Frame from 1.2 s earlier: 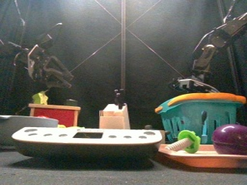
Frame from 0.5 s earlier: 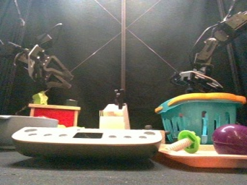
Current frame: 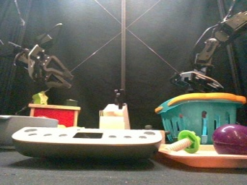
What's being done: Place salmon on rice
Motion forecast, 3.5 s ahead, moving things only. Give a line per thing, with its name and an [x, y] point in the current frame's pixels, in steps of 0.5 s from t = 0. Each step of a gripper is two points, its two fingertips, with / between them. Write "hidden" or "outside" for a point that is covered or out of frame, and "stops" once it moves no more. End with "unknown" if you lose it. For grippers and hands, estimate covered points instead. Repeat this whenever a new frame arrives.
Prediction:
red toy salmon slice: [192, 117] [192, 117] [191, 112] [187, 87] [194, 76] [172, 77] [136, 86] [119, 94]
left gripper: [73, 77]/[71, 87] [73, 77]/[71, 87] [73, 77]/[71, 87] [73, 77]/[71, 87] [70, 75]/[69, 87] [69, 72]/[69, 85] [67, 71]/[68, 83] [61, 78]/[60, 90]
right gripper: [190, 115]/[201, 117] [192, 115]/[200, 117] [190, 110]/[199, 113] [189, 85]/[197, 88] [193, 73]/[204, 77] [169, 74]/[182, 79] [129, 85]/[146, 89] [111, 95]/[129, 96]

